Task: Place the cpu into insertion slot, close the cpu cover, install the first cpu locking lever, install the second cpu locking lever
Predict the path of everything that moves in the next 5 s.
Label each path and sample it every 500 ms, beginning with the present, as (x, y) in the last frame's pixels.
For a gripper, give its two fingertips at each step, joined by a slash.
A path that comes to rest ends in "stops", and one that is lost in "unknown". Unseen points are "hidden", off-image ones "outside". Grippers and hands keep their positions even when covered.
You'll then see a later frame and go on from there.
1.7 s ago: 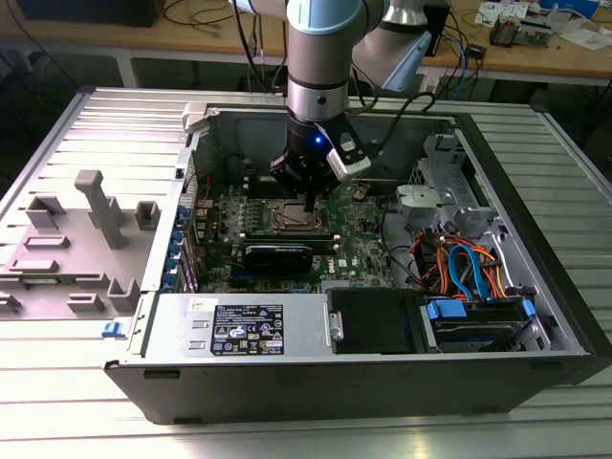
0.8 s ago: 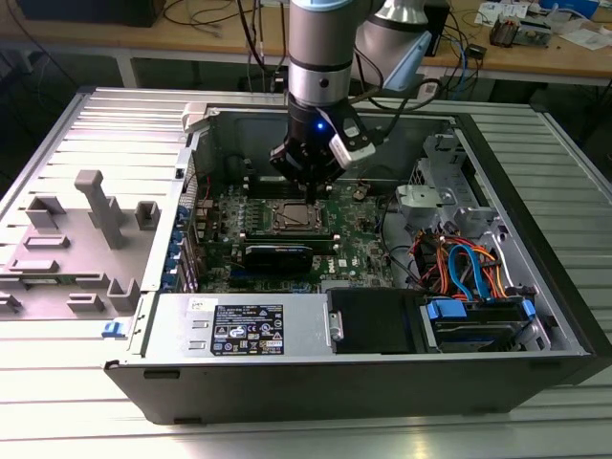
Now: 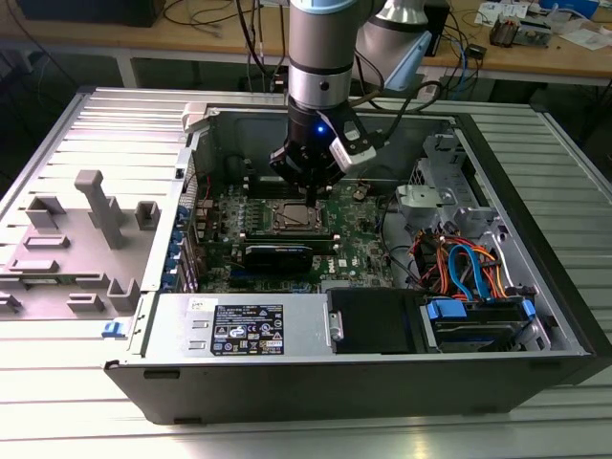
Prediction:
gripper: (311, 204)/(310, 204) (311, 204)/(310, 204) (309, 204)/(309, 204) (307, 206)/(306, 206) (307, 213)/(307, 213) (306, 216)/(305, 216) (299, 219)/(298, 219) (297, 219)/(297, 219) stops

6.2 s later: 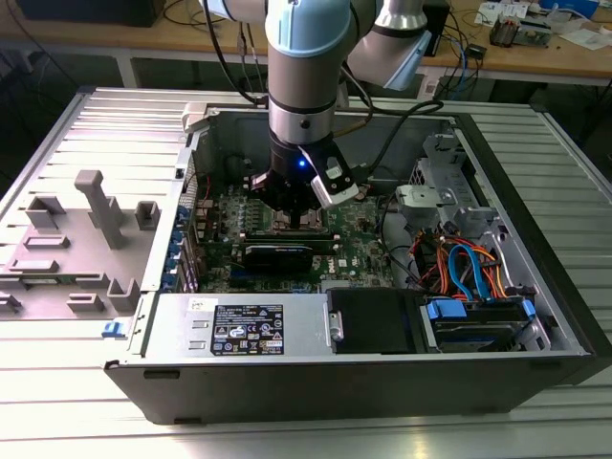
gripper: (295, 224)/(295, 224) (295, 224)/(295, 224) (295, 224)/(295, 224) (295, 224)/(295, 224) (290, 225)/(289, 225) (287, 225)/(287, 225) (287, 226)/(287, 226) (286, 226)/(285, 226) (285, 227)/(284, 227) (282, 228)/(282, 228) (279, 228)/(279, 228)

